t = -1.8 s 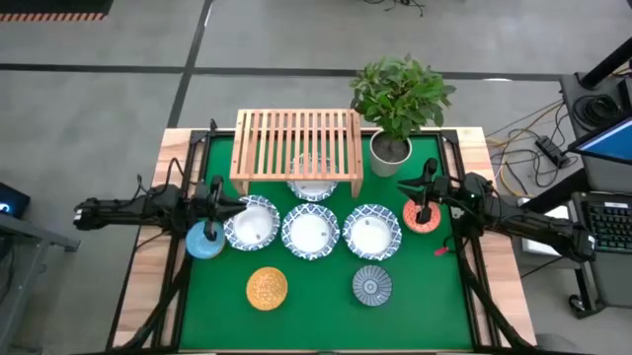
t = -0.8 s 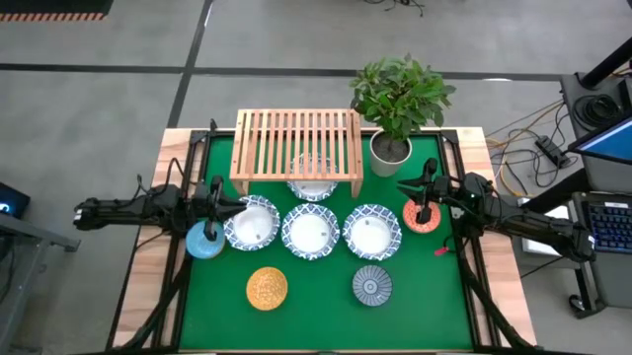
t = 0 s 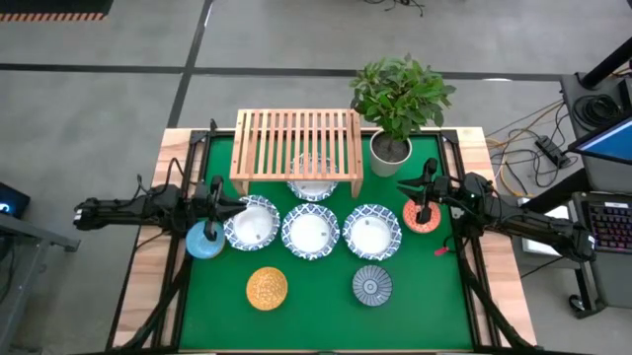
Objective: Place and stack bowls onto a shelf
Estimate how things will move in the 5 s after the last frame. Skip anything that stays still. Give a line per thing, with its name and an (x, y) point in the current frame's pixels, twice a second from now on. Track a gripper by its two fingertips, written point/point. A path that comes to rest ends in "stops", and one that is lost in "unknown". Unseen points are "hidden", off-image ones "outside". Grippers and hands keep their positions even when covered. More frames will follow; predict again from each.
robot's left gripper: (247, 205)/(246, 207) (247, 205)/(246, 207) (247, 205)/(246, 207) (247, 205)/(246, 207) (244, 199)/(244, 201) (225, 182)/(225, 185) (235, 187)/(234, 189) (260, 213)/(259, 215) (279, 239)/(279, 241) (290, 253)/(290, 255) (277, 210)/(278, 213)
robot's right gripper: (392, 189)/(393, 185) (392, 189)/(393, 185) (392, 189)/(393, 185) (392, 189)/(393, 185) (393, 188)/(393, 184) (396, 186)/(396, 183) (395, 207)/(394, 203) (381, 226)/(380, 222) (374, 240)/(373, 236) (352, 243)/(351, 239) (325, 240)/(325, 236)

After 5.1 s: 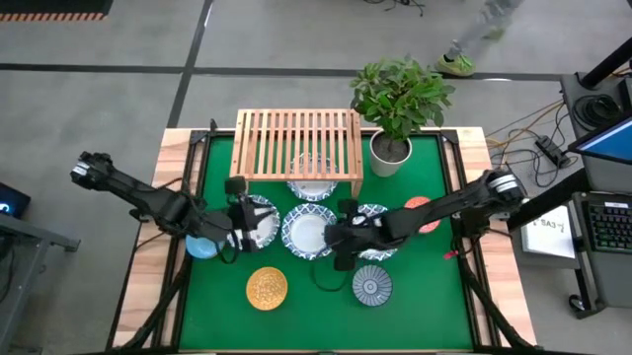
blue and white patterned bowl: (310, 232) (310, 232) (310, 232) (307, 233) (304, 236) (301, 246) (301, 246) (301, 246) (301, 246) (301, 246) (308, 246)
robot's right gripper: (325, 235)/(325, 231) (317, 222)/(317, 218) (319, 216)/(319, 212) (322, 206)/(321, 203) (314, 214)/(313, 210) (308, 204)/(308, 201) (312, 202)/(312, 199) (314, 204)/(314, 198) (316, 201)/(316, 193) (315, 205)/(315, 197) (315, 211)/(314, 204)

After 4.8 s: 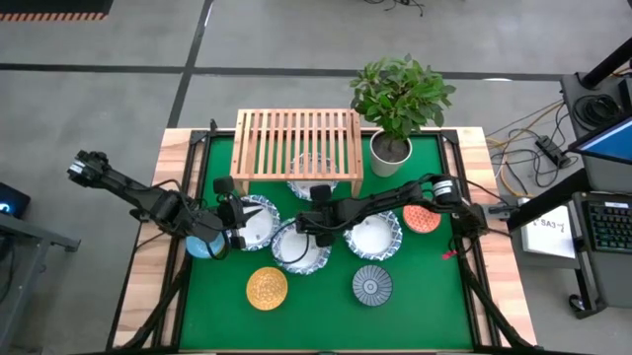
blue and white patterned bowl: (301, 246) (317, 247) (315, 247) (315, 247) (315, 246) (314, 246) (312, 250) (312, 252) (312, 252) (312, 252) (300, 244)
robot's right gripper: (315, 214)/(314, 207) (315, 206)/(315, 199) (309, 205)/(309, 198) (320, 234)/(322, 228) (322, 226)/(324, 219) (320, 227)/(321, 224) (318, 223)/(318, 223) (314, 231)/(315, 226) (320, 238)/(323, 225) (321, 235)/(324, 225) (310, 228)/(310, 227)

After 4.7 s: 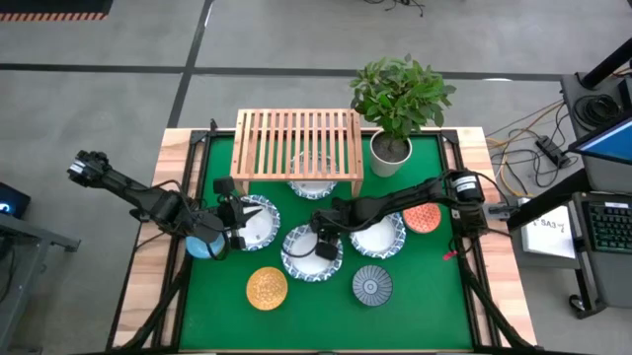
blue and white patterned bowl: (312, 252) (291, 238) (280, 201) (269, 165) (264, 143) (270, 141) (275, 140) (274, 137) (271, 134) stops
robot's left gripper: (261, 206)/(261, 208) (259, 213)/(260, 216) (251, 212)/(252, 214) (245, 215)/(245, 218) (241, 201)/(242, 204) (238, 190)/(239, 192) stops
robot's right gripper: (320, 235)/(321, 232) (300, 211)/(300, 211) (274, 155)/(274, 155) (275, 138)/(275, 138) (281, 126)/(284, 124) (279, 121)/(287, 114) (281, 161)/(285, 153) (301, 154)/(302, 153) (293, 147)/(293, 147) (290, 146)/(290, 146) (295, 201)/(295, 201)

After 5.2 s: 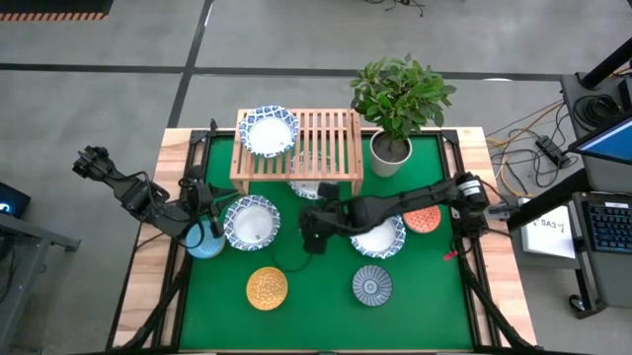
blue and white patterned bowl: (313, 175) (313, 175) (313, 175) (313, 175) (313, 175) (311, 177) (316, 177) (311, 197) (283, 201) (278, 149) (274, 126)
robot's right gripper: (306, 214)/(306, 214) (316, 216)/(316, 216) (314, 212)/(316, 208) (309, 206)/(312, 198) (311, 200)/(313, 192) (313, 201)/(315, 194) (314, 199)/(315, 195) (310, 215)/(310, 215) (298, 232)/(298, 232) (288, 155)/(288, 155) (285, 139)/(285, 136)

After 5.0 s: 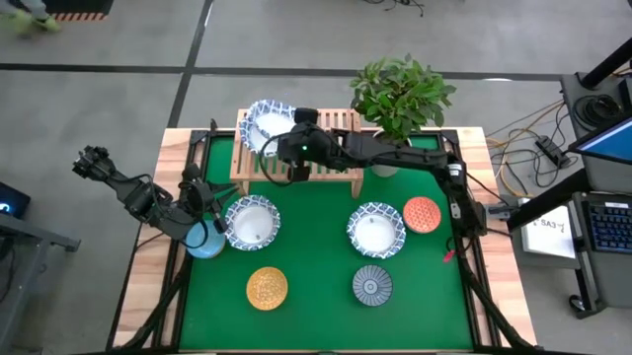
small yellow bowl: (267, 288) (267, 288) (267, 288) (267, 288) (267, 288) (267, 288) (267, 288) (267, 288) (267, 288) (269, 284) (278, 270)
robot's left gripper: (237, 185)/(238, 187) (237, 185)/(238, 187) (237, 185)/(238, 187) (237, 185)/(238, 187) (239, 189)/(240, 191) (254, 210)/(255, 213) (273, 257)/(273, 260) (266, 266)/(268, 273) (267, 264)/(268, 275) (269, 270)/(269, 271) (287, 239)/(288, 240)
robot's right gripper: (285, 139)/(285, 136) (281, 147)/(283, 139) (280, 146)/(282, 142) (280, 147)/(280, 147) (303, 190)/(303, 190) (336, 219)/(336, 219) (357, 221)/(357, 221) (362, 218)/(362, 218) stops

